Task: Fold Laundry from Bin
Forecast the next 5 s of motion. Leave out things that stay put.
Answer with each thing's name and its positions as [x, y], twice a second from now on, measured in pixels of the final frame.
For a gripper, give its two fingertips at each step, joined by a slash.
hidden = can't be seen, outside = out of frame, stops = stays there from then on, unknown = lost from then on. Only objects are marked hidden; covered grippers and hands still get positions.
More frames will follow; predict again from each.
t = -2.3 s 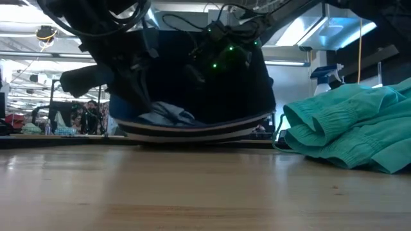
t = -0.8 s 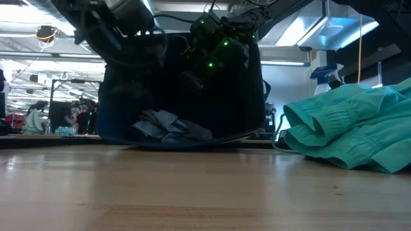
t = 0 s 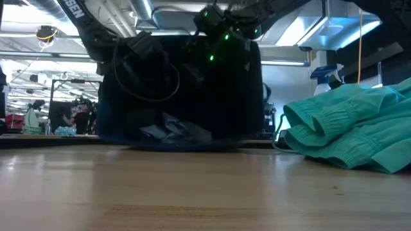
navy and white striped fabric bin: [180, 92] [189, 92] [195, 97] [199, 101] [198, 100] [195, 96] stops
grey t-shirt: [173, 130] [174, 100] [171, 71] [166, 47] [165, 33] [159, 29] [152, 26] [146, 24] stops
robot's left gripper: [164, 120]/[164, 121] [173, 67]/[173, 67] [161, 2]/[161, 2] outside outside outside outside outside outside outside outside
robot's right gripper: [177, 91]/[187, 87] [191, 64]/[203, 61] [205, 71]/[216, 69] [215, 66]/[227, 64] [210, 35]/[221, 34] outside outside outside outside outside outside

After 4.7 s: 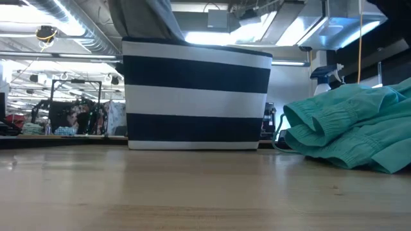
navy and white striped fabric bin: [195, 96] [195, 96] [195, 96] [195, 96] [195, 96] [195, 96] [195, 96] [196, 93] [193, 93] [198, 94] [215, 96]
grey t-shirt: [146, 24] [145, 23] [157, 12] hidden [205, 39] [162, 83] [138, 107] stops
robot's left gripper: outside outside outside outside outside outside outside [152, 56]/[154, 57] [161, 60]/[164, 63] [166, 82]/[169, 83] [170, 110]/[172, 111]
robot's right gripper: outside outside outside outside outside outside [157, 29]/[158, 32] [157, 29]/[160, 38] [157, 29]/[160, 37] [159, 33]/[162, 41] [160, 34]/[163, 42]

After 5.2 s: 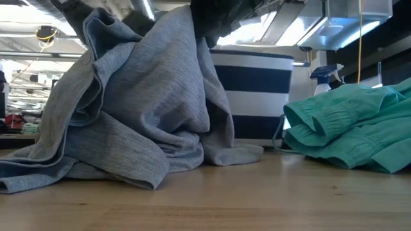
navy and white striped fabric bin: [223, 98] [230, 99] [230, 99] [232, 101] [217, 100] [201, 99] [192, 100] stops
grey t-shirt: [138, 110] [139, 111] [138, 110] [138, 110] [139, 110] [139, 111] [139, 111] [139, 111] [142, 115] [143, 118] [164, 127]
robot's left gripper: [176, 105]/[177, 106] [166, 42]/[164, 41] [164, 37]/[165, 39] [172, 60]/[173, 66] [174, 62]/[174, 63] [161, 61]/[161, 61] [151, 67]/[152, 68] [140, 50]/[145, 59] [140, 35]/[143, 36] [109, 68]/[103, 65] [117, 85]/[112, 83]
robot's right gripper: [162, 37]/[165, 44] [165, 41]/[167, 48] [162, 36]/[164, 44] [162, 37]/[165, 45] [163, 39]/[166, 46] [165, 41]/[167, 48] [165, 41]/[167, 48] [165, 41]/[167, 48] [168, 49]/[172, 53] [183, 64]/[189, 62] [199, 79]/[206, 75]

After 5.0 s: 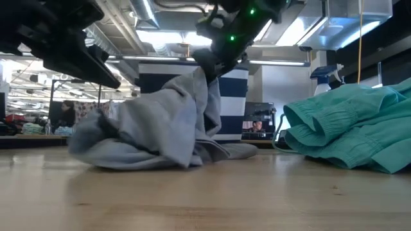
grey t-shirt: [164, 127] [184, 122] [191, 118] [194, 118] [194, 121] [194, 126] [190, 127] [172, 115] [154, 103] [150, 106] [152, 108]
robot's left gripper: [117, 85]/[112, 83] [122, 90]/[117, 88] [130, 122]/[128, 123] [140, 122]/[138, 126] [144, 124]/[147, 125] [143, 128]/[142, 129] [144, 127]/[144, 127] [151, 67]/[151, 67] [151, 10]/[151, 10] [156, 20]/[156, 20] [164, 23]/[164, 23]
robot's right gripper: [199, 79]/[206, 75] [200, 63]/[207, 59] [205, 51]/[210, 48] [205, 53]/[211, 50] [203, 53]/[208, 51] [200, 51]/[206, 49] [214, 46]/[216, 48] [220, 45]/[219, 47] [204, 67]/[206, 66] [187, 27]/[192, 34] [174, 22]/[181, 30]

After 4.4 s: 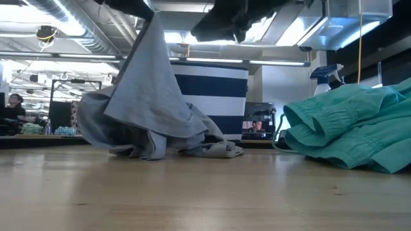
grey t-shirt: [149, 105] [152, 107] [155, 109] [161, 110] [174, 105] [182, 103] [183, 103] stops
robot's left gripper: [154, 18]/[154, 18] [162, 24]/[162, 24] [166, 22]/[166, 22] [180, 23]/[180, 23] [178, 11]/[178, 11] [173, 15]/[173, 15] [178, 12]/[178, 12] [178, 13]/[178, 13] [182, 19]/[182, 19] stops
robot's right gripper: [191, 28]/[196, 34] [179, 16]/[185, 25] [163, 15]/[170, 25] [164, 20]/[172, 30] [179, 50]/[188, 54] [205, 51]/[213, 53] [208, 52]/[216, 52] [209, 49]/[215, 49] [199, 3]/[204, 10] [174, 10]/[184, 15] [180, 36]/[189, 35]

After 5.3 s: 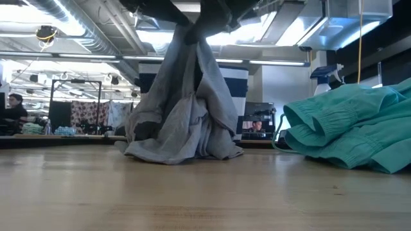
grey t-shirt: [184, 107] [186, 105] [188, 105] [187, 103] [185, 99] [184, 97] [188, 99] [190, 97] [187, 92] [183, 86] [181, 83]
robot's left gripper: [185, 19]/[185, 19] [155, 39]/[156, 43] [126, 101]/[124, 108] [142, 116]/[141, 126] [153, 113]/[156, 128] [151, 112]/[157, 125] [148, 104]/[153, 115] [153, 85]/[153, 85] [153, 1]/[154, 1] outside outside
robot's right gripper: [185, 37]/[186, 37] [191, 33]/[192, 33] [191, 34]/[191, 34] [188, 35]/[188, 35] [181, 24]/[182, 24] [180, 23]/[181, 23] [192, 27]/[192, 27] [211, 30]/[211, 30] [228, 27]/[227, 27] outside outside

